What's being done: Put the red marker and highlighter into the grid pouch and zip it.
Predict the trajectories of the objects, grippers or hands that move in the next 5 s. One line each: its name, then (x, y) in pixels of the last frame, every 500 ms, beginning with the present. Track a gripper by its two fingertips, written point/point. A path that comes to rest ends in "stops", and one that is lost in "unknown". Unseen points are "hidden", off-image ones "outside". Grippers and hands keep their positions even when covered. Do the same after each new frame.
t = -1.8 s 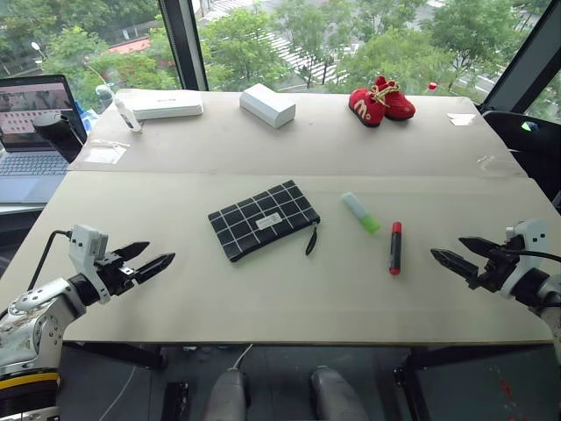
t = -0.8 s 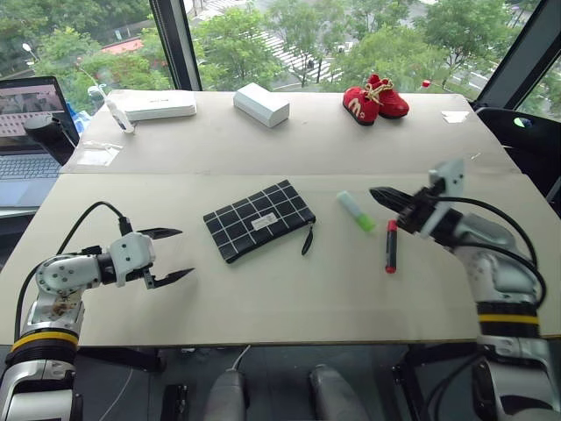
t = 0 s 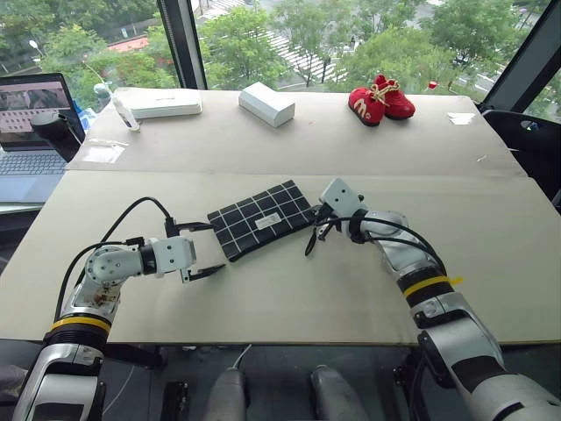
black grid pouch: (263, 220) (259, 220) (262, 220) (262, 216) (261, 211) (262, 208) (264, 207) (265, 205) (267, 203) stops
left gripper: (214, 226)/(226, 264) (216, 228)/(224, 266) (226, 220)/(238, 259) (243, 230)/(249, 247) (253, 229)/(255, 234) (257, 228)/(259, 230) (257, 225)/(259, 228) (257, 222)/(259, 225) (257, 219)/(259, 222) stops
right gripper: (309, 223)/(309, 210) (305, 226)/(302, 220) (308, 225)/(305, 219) (308, 225)/(306, 219) (299, 224)/(305, 215) (305, 212)/(320, 202) (309, 211)/(321, 203) (310, 214)/(318, 207) (311, 216)/(315, 211) (275, 227)/(278, 224) (252, 234)/(264, 215)

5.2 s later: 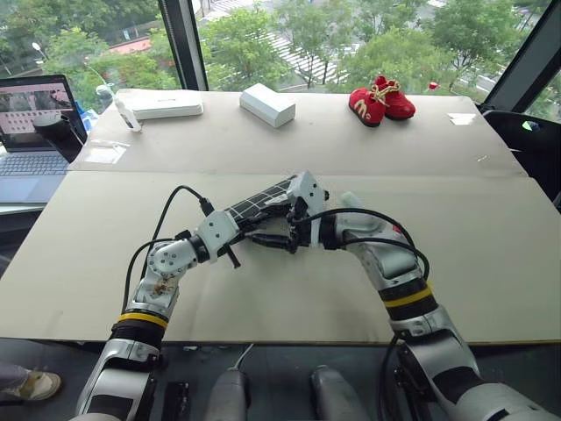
black grid pouch: (271, 202) (279, 180) (285, 198) (287, 192) (285, 193) (282, 197) (288, 201) (289, 207) (288, 208) (289, 207) (284, 209)
red and black marker: (395, 248) (395, 248) (395, 248) (401, 247) (385, 232) (352, 207) (341, 198) hidden hidden hidden hidden
left gripper: (260, 216)/(262, 218) (253, 189)/(255, 192) (261, 204)/(263, 208) (261, 199)/(262, 203) (259, 200)/(261, 203) (256, 204)/(258, 207) (261, 206)/(263, 210) (263, 208)/(264, 212) (263, 211)/(265, 214) (263, 211)/(265, 215) (258, 214)/(260, 217)
right gripper: (245, 236)/(260, 210) (329, 206)/(352, 189) (383, 238)/(408, 223) (391, 249)/(408, 244) (382, 234)/(388, 231) (350, 209)/(352, 203) (341, 202)/(342, 195) (299, 213)/(300, 207) (287, 218)/(288, 203) (345, 197)/(359, 179) (351, 221)/(367, 208)

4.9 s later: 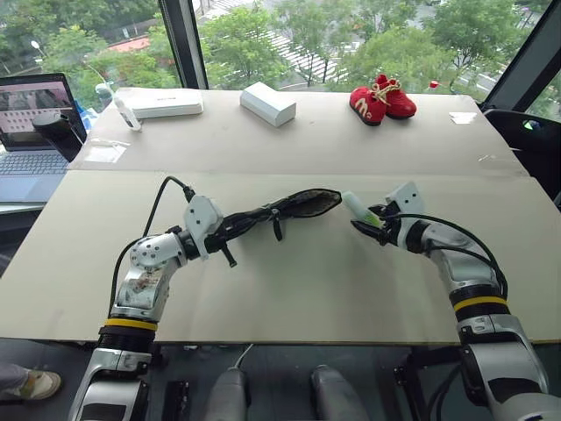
black grid pouch: (285, 209) (280, 210) (279, 209) (280, 209) (285, 212) (289, 215) (297, 214) (301, 215) stops
green highlighter: (360, 212) (361, 212) (362, 177) (349, 196) (327, 212) (305, 221) hidden hidden hidden hidden hidden
left gripper: (259, 213)/(260, 217) (256, 218)/(258, 221) (256, 219)/(257, 222) (257, 219)/(258, 223) (263, 217)/(265, 220) (265, 217)/(266, 221) (269, 218)/(271, 221) stops
right gripper: (351, 221)/(367, 208) (357, 220)/(369, 211) (358, 188)/(369, 175) (347, 205)/(353, 189) (327, 219)/(330, 202) (291, 231)/(293, 209) (331, 190)/(345, 164) (315, 276)/(322, 255) (275, 245)/(283, 228) (291, 237)/(294, 233) (331, 236)/(335, 230)

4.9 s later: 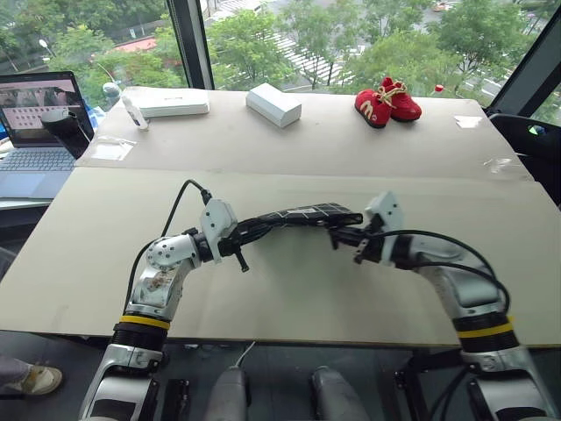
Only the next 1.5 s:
black grid pouch: (304, 217) (305, 215) (309, 217) (326, 239)
left gripper: (273, 220)/(274, 224) (273, 219)/(275, 223) (276, 222)/(278, 225) (299, 246)/(299, 249)
right gripper: (328, 233)/(330, 230) (339, 243)/(351, 231) (403, 255)/(420, 243) (394, 282)/(407, 265)

